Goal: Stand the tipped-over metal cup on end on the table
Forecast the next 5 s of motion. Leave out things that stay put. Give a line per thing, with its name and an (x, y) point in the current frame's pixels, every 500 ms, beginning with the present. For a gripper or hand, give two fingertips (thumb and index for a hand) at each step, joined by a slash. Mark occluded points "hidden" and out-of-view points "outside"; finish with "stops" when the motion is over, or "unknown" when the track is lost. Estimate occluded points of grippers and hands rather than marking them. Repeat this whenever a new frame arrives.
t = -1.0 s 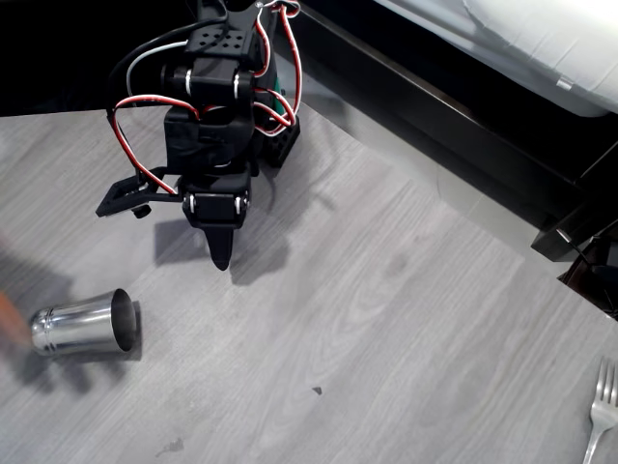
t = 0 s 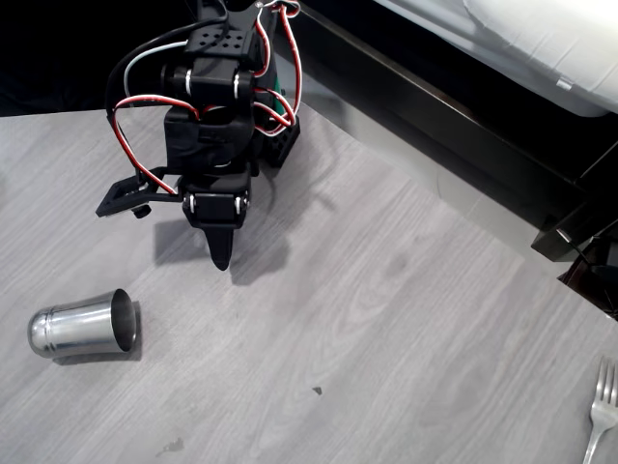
metal cup: (84, 326) (84, 326) (84, 326) (84, 326) (84, 326) (84, 326) (85, 328) (107, 325) (170, 290) (158, 286) (133, 307)
human hand: outside outside outside outside outside outside outside outside outside (110, 279)/(131, 311) (61, 259)/(85, 285)
gripper: (222, 270)/(222, 271) (222, 270)/(222, 271) (209, 269)/(209, 269) outside (13, 284)/outside (49, 297)/(39, 351) (55, 310)/(45, 363) (48, 324)/(43, 350) (56, 316)/(51, 340) (72, 278)/(63, 344) (90, 275)/(83, 337)

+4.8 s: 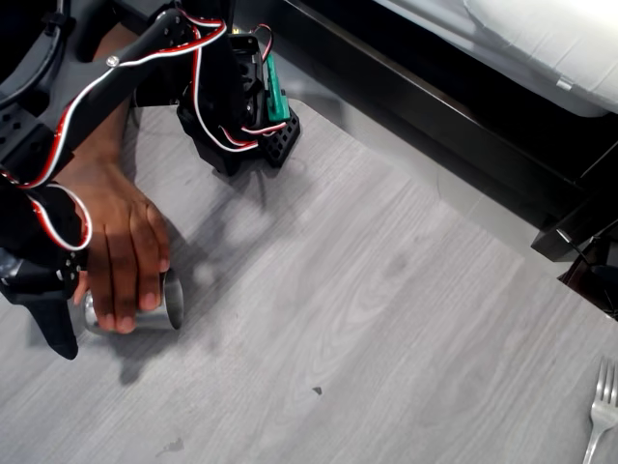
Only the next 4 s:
metal cup: (134, 304) (132, 313) (131, 321) (134, 328) (136, 334) (145, 348) (161, 373) (177, 398) (187, 413)
human hand: (77, 301)/(107, 328) (35, 197)/(53, 222) (2, 115)/(10, 138) (3, 119)/(14, 139) (4, 123)/(17, 140) (4, 125)/(18, 141) (3, 122)/(14, 140) (2, 119)/(10, 139) (2, 118)/(8, 138)
gripper: (88, 273)/(80, 336) (91, 278)/(84, 340) (101, 294)/(99, 354) (110, 315)/(109, 348) (82, 347)/(90, 382) (109, 381)/(150, 393) (135, 427)/(176, 435) (154, 429)/(223, 442) (34, 378)/(93, 395)

